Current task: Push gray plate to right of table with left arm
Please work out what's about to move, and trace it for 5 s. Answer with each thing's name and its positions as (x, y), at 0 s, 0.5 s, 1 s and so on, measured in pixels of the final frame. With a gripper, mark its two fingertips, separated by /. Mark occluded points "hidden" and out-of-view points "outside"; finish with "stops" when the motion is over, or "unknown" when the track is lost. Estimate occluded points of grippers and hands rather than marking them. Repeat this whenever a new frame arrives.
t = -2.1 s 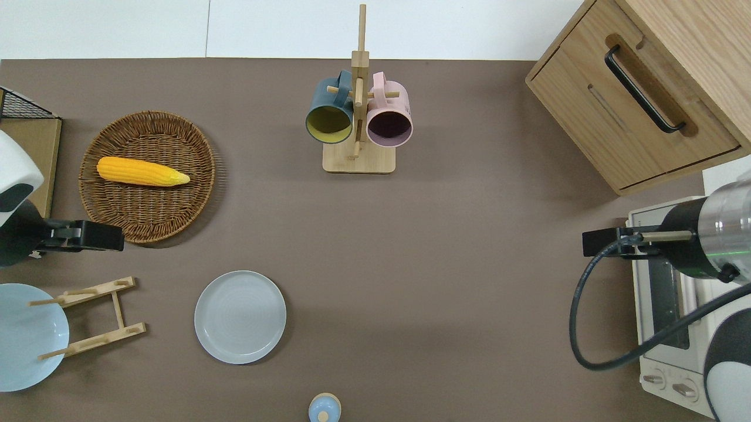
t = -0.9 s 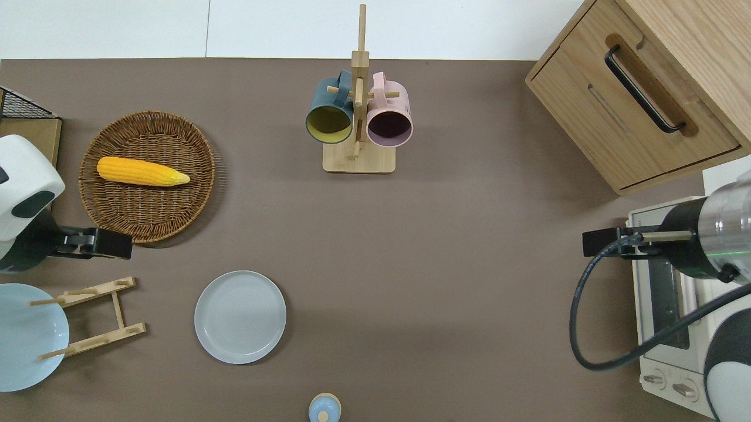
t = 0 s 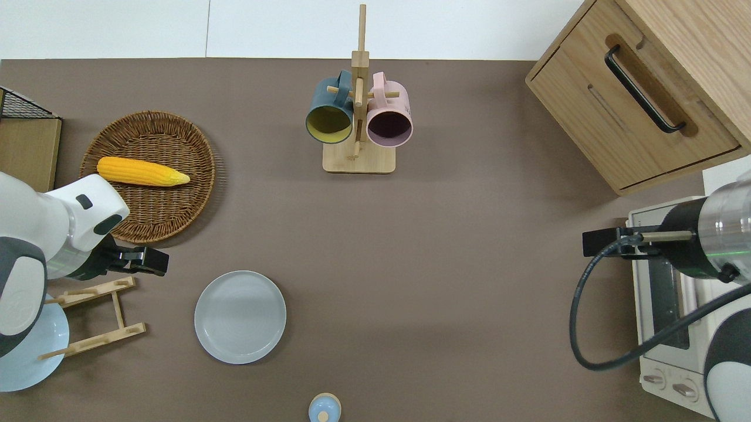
gray plate: (241, 316) (241, 316) (241, 316) (241, 316) (241, 316) (242, 316) (244, 313) (276, 310) (317, 307) (346, 308) (376, 309)
robot's left gripper: (161, 271)/(108, 270) (178, 289)/(132, 289) (198, 307)/(158, 308) (203, 318)/(169, 320) (202, 319)/(178, 321) (204, 321)/(185, 324) (199, 322)/(198, 322) (228, 320)/(228, 320) (275, 320)/(274, 320) (305, 323)/(305, 324) (339, 324)/(338, 324)

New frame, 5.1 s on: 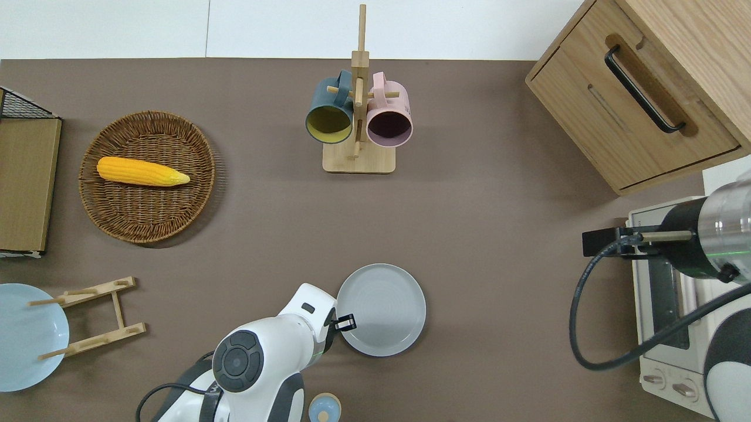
gray plate: (380, 309) (402, 309) (423, 309) (440, 310) (449, 308) stops
robot's left gripper: (341, 324)/(340, 324) (360, 325)/(359, 326) (385, 324)/(384, 324) (399, 328)/(398, 328) (410, 323)/(408, 324) (420, 318)/(396, 329) (419, 308)/(383, 325) (399, 303)/(363, 322) (342, 285)/(301, 304) (262, 267)/(216, 280) (190, 257)/(140, 262)

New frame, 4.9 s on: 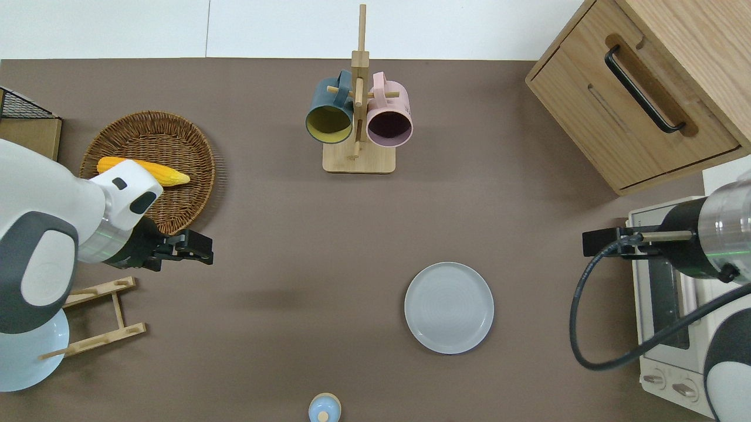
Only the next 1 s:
robot's left gripper: (208, 259)/(160, 266) (153, 244)/(94, 247) (111, 231)/(49, 239)

